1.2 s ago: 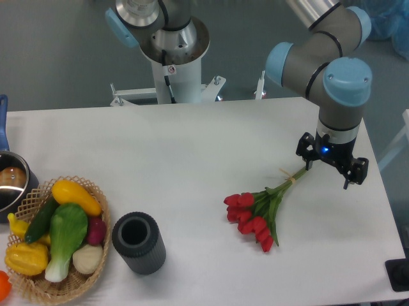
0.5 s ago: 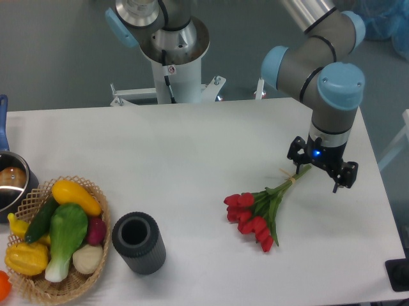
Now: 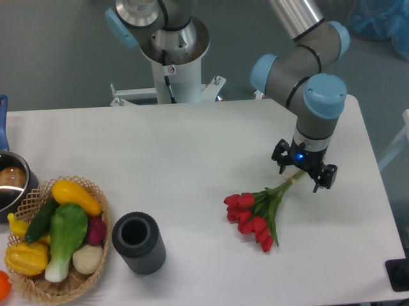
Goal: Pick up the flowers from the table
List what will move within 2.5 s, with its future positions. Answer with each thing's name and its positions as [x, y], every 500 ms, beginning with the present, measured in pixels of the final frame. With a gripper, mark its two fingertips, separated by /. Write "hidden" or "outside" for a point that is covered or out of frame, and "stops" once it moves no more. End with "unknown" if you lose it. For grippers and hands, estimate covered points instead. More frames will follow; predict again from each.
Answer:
red tulip bouquet: [262, 208] [262, 208] [262, 208] [262, 208] [271, 206] [285, 205]
gripper: [313, 188]/[282, 171] [309, 192]/[279, 175] [301, 204]/[273, 187] [285, 206]/[260, 188] [267, 198]/[267, 198] [290, 193]/[290, 193]

